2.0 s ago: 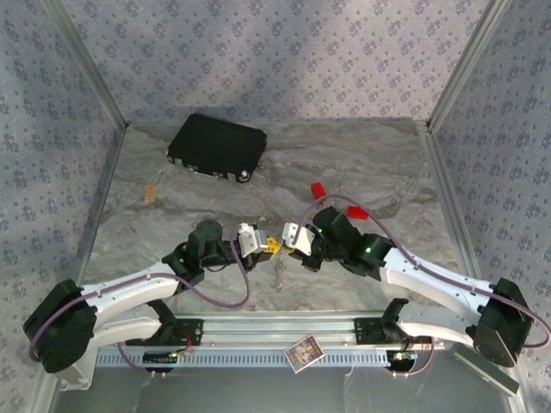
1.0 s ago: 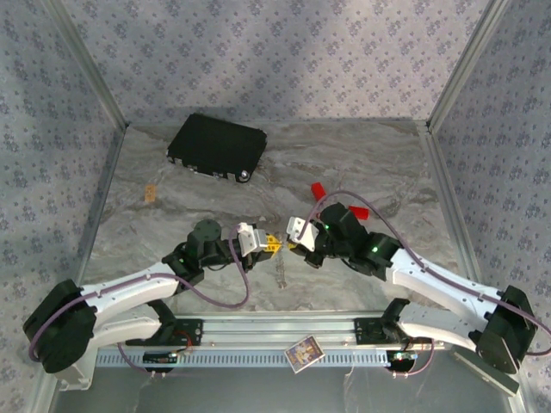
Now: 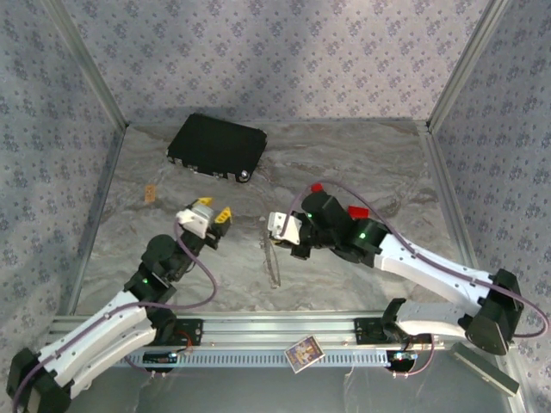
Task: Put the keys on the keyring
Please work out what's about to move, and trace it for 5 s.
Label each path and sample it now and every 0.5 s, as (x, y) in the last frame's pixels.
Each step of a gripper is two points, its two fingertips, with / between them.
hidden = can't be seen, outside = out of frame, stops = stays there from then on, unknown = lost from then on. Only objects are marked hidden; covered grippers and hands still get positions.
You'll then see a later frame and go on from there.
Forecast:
metal ring plate with keyrings: (270, 258) (216, 253) (222, 268) (240, 273) (244, 275) (248, 274) stops
robot's left gripper: (214, 200)/(228, 208) (169, 203)/(188, 205) (172, 205)/(191, 206) (177, 211)/(196, 210) (180, 210)/(199, 210) (190, 211)/(210, 213) (208, 219)/(226, 221) (220, 230)/(236, 228) (220, 228)/(236, 227) (220, 229)/(236, 228) (215, 223)/(231, 223)
robot's right gripper: (274, 237)/(274, 237) (221, 237)/(221, 237) (254, 253)/(254, 252) (277, 265)/(277, 265) (290, 276)/(289, 272) (285, 259)/(288, 250) (276, 247)/(283, 243) (275, 258)/(281, 254) (276, 261)/(279, 260) (277, 260)/(277, 260) (277, 256)/(277, 256)

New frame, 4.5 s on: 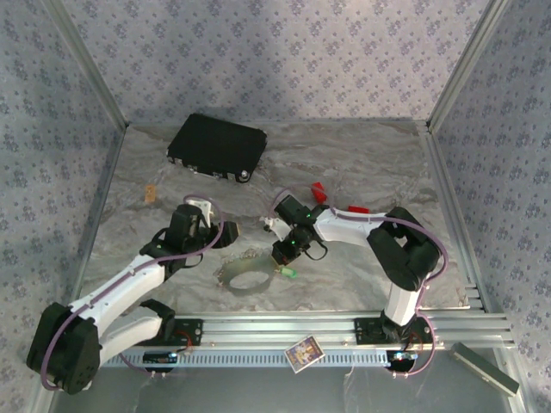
metal ring plate with keyrings: (248, 274) (248, 272) (248, 271) (247, 271) (246, 267) (258, 257) (265, 255) (269, 259) (267, 260) (267, 261) (263, 264)
key with green tag: (287, 272) (285, 272) (284, 273) (285, 273) (285, 270) (278, 263) (274, 266) (272, 274) (270, 275) stops
robot's left gripper: (220, 229)/(236, 228) (215, 223)/(231, 223) (213, 222)/(229, 222) (213, 222)/(229, 222) (212, 221)/(228, 221) (214, 215)/(228, 218) (249, 238)/(250, 240) (259, 245)/(261, 250) (263, 247)/(264, 252) (264, 251)/(264, 251) (260, 251)/(260, 251)
robot's right gripper: (277, 260)/(277, 260) (277, 256)/(277, 256) (278, 258)/(278, 258) (276, 260)/(278, 258) (274, 252)/(274, 252) (267, 241)/(267, 240) (267, 241)/(267, 241) (267, 245)/(267, 244) (264, 247)/(264, 247) (263, 249)/(263, 249) (273, 243)/(274, 233)

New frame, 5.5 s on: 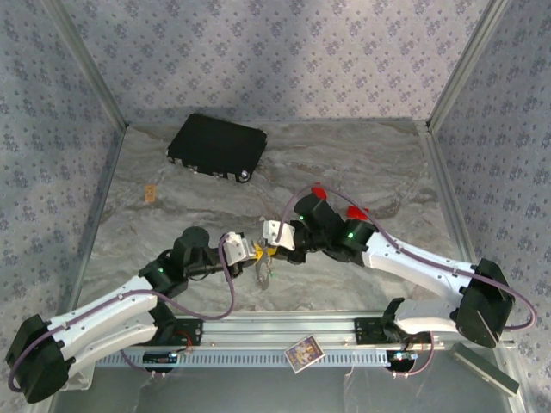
robot's right gripper: (268, 250)/(269, 244) (268, 249)/(268, 249) (266, 251)/(266, 251) (281, 239)/(284, 228) (304, 226)/(313, 222) (313, 222)/(324, 222) (319, 213)/(327, 215) (318, 213)/(325, 215) (317, 215)/(323, 216) (318, 217)/(318, 217) (313, 218)/(313, 218)

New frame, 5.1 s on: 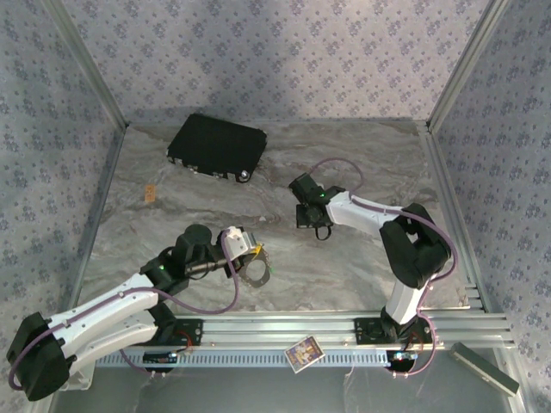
metal ring plate with keyrings: (255, 268) (255, 268) (255, 268) (255, 268) (255, 268) (255, 268) (255, 268) (255, 268) (255, 268) (259, 264) (268, 255)
robot's right gripper: (311, 219)/(311, 219) (304, 231)/(304, 231) (295, 234)/(303, 233) (299, 236)/(307, 236) (299, 237)/(305, 237) (299, 236)/(300, 236) (299, 237)/(302, 237) (301, 237)/(302, 237) (302, 228)/(303, 228) (289, 222)/(290, 222) (283, 230)/(283, 230)

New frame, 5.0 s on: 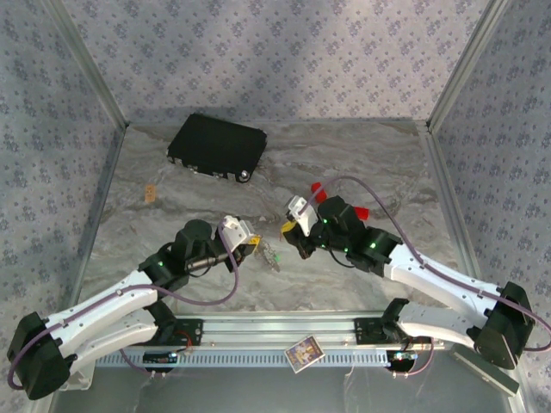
key with green tag: (275, 258) (270, 266) (269, 265) (269, 265) (269, 265) (272, 262) (274, 259) (274, 257) (271, 263) (268, 270) (268, 272)
key with red tag: (281, 236) (273, 246) (269, 248) (266, 250) (267, 250) (268, 250) (269, 249) (269, 247) (268, 250) (266, 255) (266, 256)
robot's right gripper: (283, 230)/(283, 230) (275, 241)/(275, 241) (266, 244)/(266, 244) (265, 241)/(265, 241) (264, 239)/(264, 239) (266, 236)/(266, 236) (267, 236)/(267, 235) (270, 234)/(275, 224) (274, 243)/(276, 232) (269, 246)/(269, 243) (268, 246)/(268, 246)

